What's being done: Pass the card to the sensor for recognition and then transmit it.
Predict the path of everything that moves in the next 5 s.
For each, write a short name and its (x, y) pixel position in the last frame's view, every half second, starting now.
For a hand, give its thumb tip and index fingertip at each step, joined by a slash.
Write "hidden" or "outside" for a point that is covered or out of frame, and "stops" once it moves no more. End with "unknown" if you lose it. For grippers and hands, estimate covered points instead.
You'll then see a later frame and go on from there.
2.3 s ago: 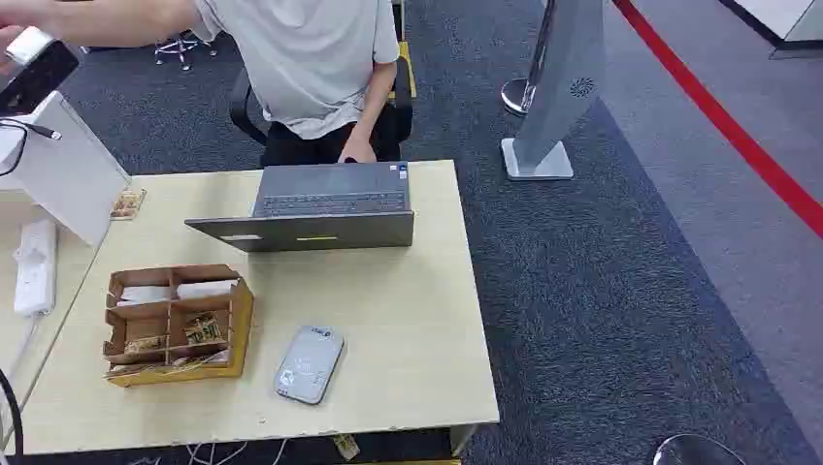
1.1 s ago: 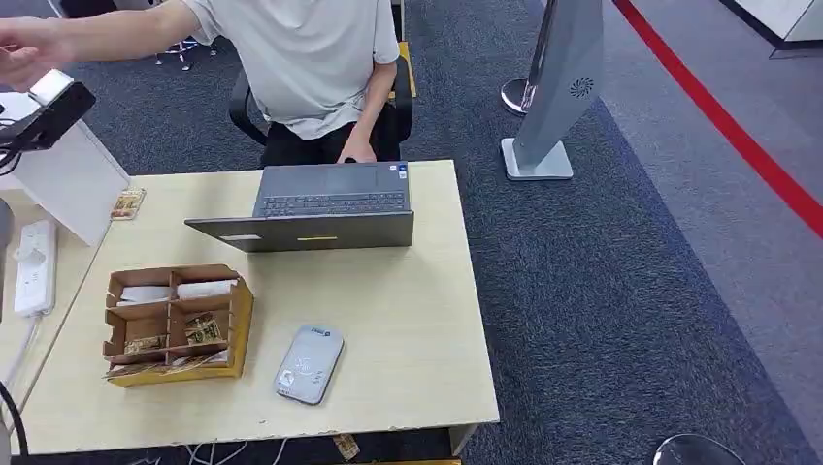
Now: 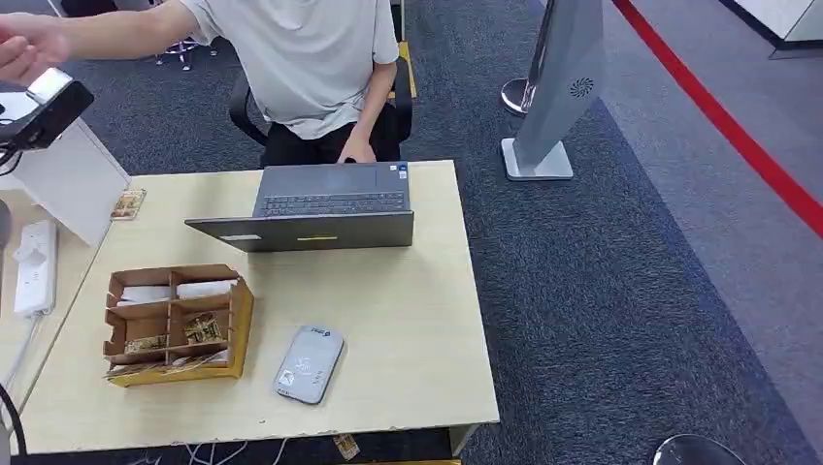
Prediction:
white printed card: hidden hidden hidden hidden hidden (105, 172) (122, 199) (150, 243) (171, 255) (202, 270) (244, 293)
grey robot hand: outside outside outside outside outside (117, 189)/(109, 173) (132, 214)/(126, 199) (158, 257)/(153, 243) (177, 267)/(173, 253) (207, 281)/(203, 267) (246, 303)/(244, 290)
human hand on the left: (1, 31)/(0, 51) (1, 30)/(0, 50) (141, 88)/(146, 94) (245, 131)/(253, 130) (264, 137)/(270, 140) (282, 143)/(288, 149) (284, 138)/(287, 149) (275, 127)/(275, 143) (237, 105)/(227, 119) (218, 81)/(203, 96) (219, 68)/(206, 83)
human hand on the right: (339, 163)/(355, 172) (339, 163)/(355, 172) (339, 163)/(355, 172) (337, 162)/(352, 171) (333, 161)/(348, 169) (329, 160)/(344, 167) (308, 147)/(314, 160) (274, 126)/(267, 152) (231, 106)/(219, 129) (211, 84)/(196, 104) (213, 72)/(200, 91)

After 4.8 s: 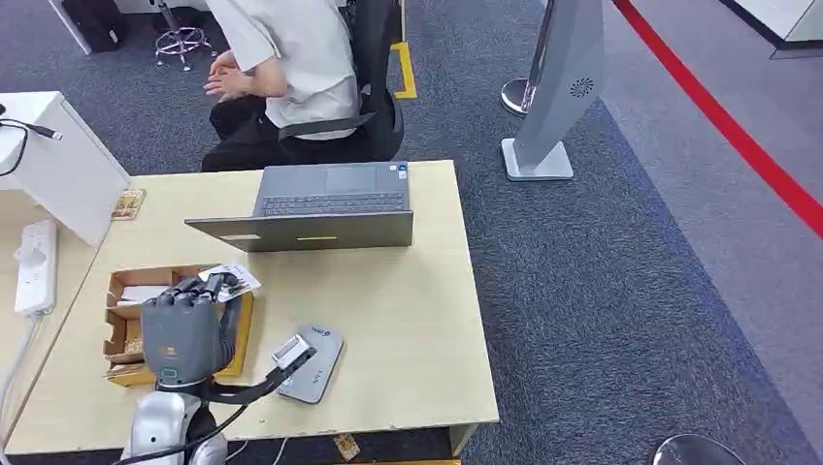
white printed card: (230, 281) (264, 310) (278, 322) (287, 334) (299, 348) (315, 361) (314, 364) (315, 367) (314, 366) (275, 310) (154, 157)
grey robot hand: (233, 292)/(230, 279) (266, 321)/(264, 307) (282, 332)/(280, 320) (293, 343)/(292, 331) (308, 356)/(307, 344) (320, 367)/(319, 355) (321, 371)/(320, 358) (323, 374)/(320, 361) (321, 373)/(319, 360) (278, 320)/(275, 306) (158, 170)/(153, 154)
human hand on the left: (224, 67)/(210, 81) (212, 71)/(199, 86) (242, 106)/(237, 123) (284, 124)/(287, 140) (297, 132)/(301, 144) (284, 139)/(289, 152) (279, 141)/(284, 155) (271, 143)/(276, 158) (271, 145)/(278, 161) (266, 143)/(273, 157) (271, 143)/(275, 149)
human hand on the right: (219, 69)/(204, 87) (206, 76)/(193, 96) (240, 105)/(232, 131) (280, 119)/(285, 145) (292, 125)/(300, 147) (282, 130)/(288, 154) (278, 132)/(282, 157) (271, 135)/(273, 159) (270, 135)/(273, 162) (265, 135)/(269, 158) (264, 112)/(220, 134)

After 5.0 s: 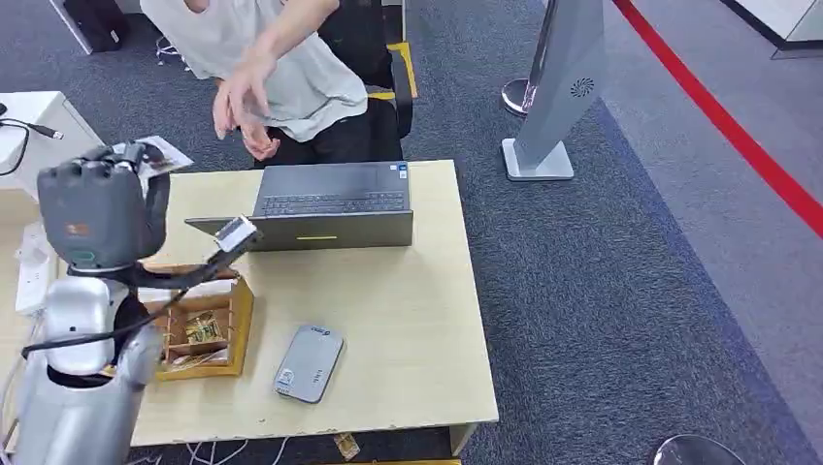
white printed card: (154, 157) (77, 27) (144, 51) (264, 127) (289, 137) hidden hidden hidden hidden hidden hidden
grey robot hand: (158, 170)/(153, 154) (66, 39)/(59, 21) (85, 55)/(21, 3) outside outside outside (119, 330)/(66, 263) (177, 338)/(130, 270) (226, 349)/(186, 280) (239, 368)/(211, 296) (237, 379)/(216, 305)
human hand on the left: (271, 143)/(275, 149) (269, 140)/(270, 150) (270, 137)/(271, 148) (276, 128)/(280, 138) (283, 133)/(285, 143) (293, 151)/(294, 162) (309, 162)/(306, 171) (307, 163)/(305, 172) (306, 164)/(305, 173) (313, 163)/(310, 172) (321, 147)/(320, 158)
human hand on the right: (264, 112)/(220, 134) (114, 69)/(68, 13) (174, 58)/(147, 49) (269, 113)/(269, 125) (309, 130)/(309, 139) (332, 145)/(345, 155) (339, 153)/(369, 162) outside outside outside (370, 139)/(376, 151)

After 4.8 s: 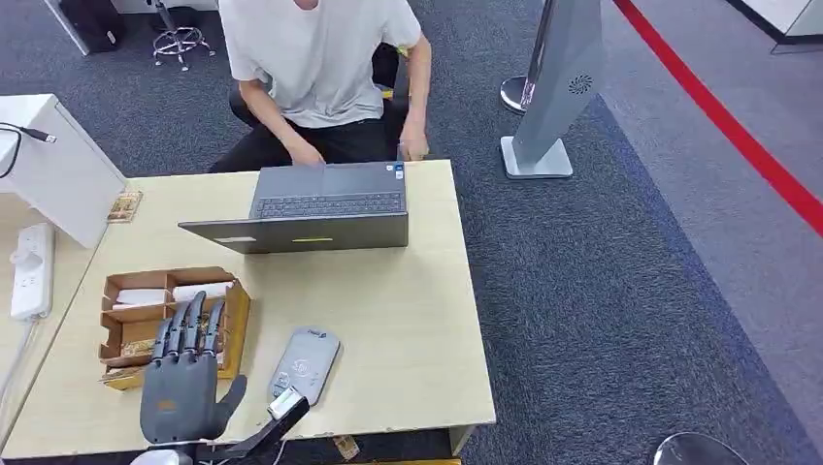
grey robot hand: (240, 378)/(220, 303) (233, 381)/(211, 308) (207, 387)/(180, 311) (176, 387)/(141, 311) (165, 388)/(128, 312) (162, 386)/(125, 312) (172, 381)/(136, 309) (180, 382)/(145, 311) (185, 382)/(152, 312) (191, 383)/(159, 312) (194, 381)/(162, 310)
human hand on the left: (323, 162)/(318, 171) (319, 126)/(323, 139) (311, 118)/(314, 149) (315, 125)/(316, 154) (317, 122)/(320, 152) (313, 120)/(312, 150) (296, 120)/(290, 150) (301, 124)/(302, 153) (313, 124)/(317, 151) stops
human hand on the right: (403, 152)/(410, 163) (321, 119)/(324, 134) (310, 118)/(314, 145) (310, 123)/(314, 148) (313, 127)/(318, 147) (308, 128)/(311, 146) (285, 129)/(289, 146) (298, 131)/(299, 146) (312, 131)/(314, 144) stops

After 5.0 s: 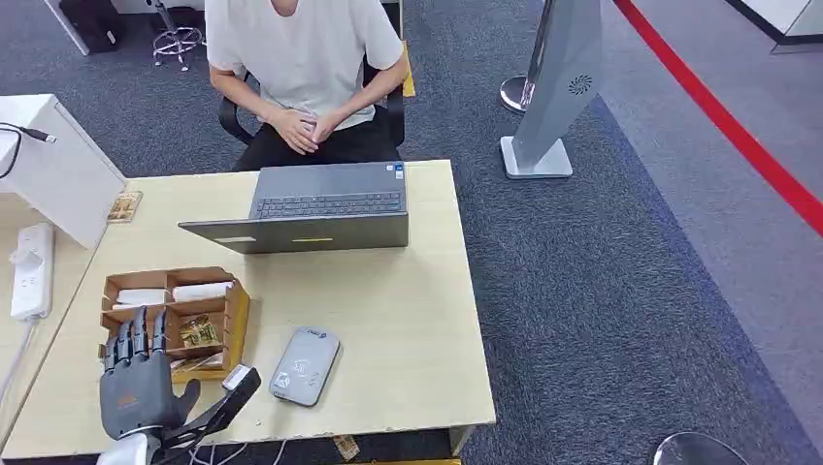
gold patterned card: hidden hidden hidden hidden hidden hidden (69, 103) (162, 112) (273, 134) (283, 135) hidden
grey robot hand: (194, 381)/(162, 310) (184, 365)/(174, 342) (180, 362)/(174, 349) (147, 321)/(142, 310) (115, 280)/(110, 270) (54, 185)/(52, 172) (18, 117)/(11, 101) (27, 110)/(5, 92) (9, 113)/(0, 98) outside outside
human hand on the left: (314, 121)/(316, 148) (316, 123)/(314, 146) (310, 123)/(306, 152) (309, 124)/(305, 152) (308, 126)/(305, 152) (237, 128)/(189, 121) (192, 127)/(125, 103) (211, 122)/(183, 116) (259, 136)/(262, 143) (288, 131)/(290, 145) (306, 125)/(306, 150)
human hand on the right: (312, 128)/(315, 143) (314, 130)/(315, 148) (311, 134)/(310, 150) (311, 131)/(312, 149) (311, 129)/(315, 147) (310, 134)/(316, 149) (308, 138)/(316, 149) (306, 135)/(314, 147) (305, 134)/(311, 145) (292, 131)/(294, 145) (305, 133)/(306, 148)

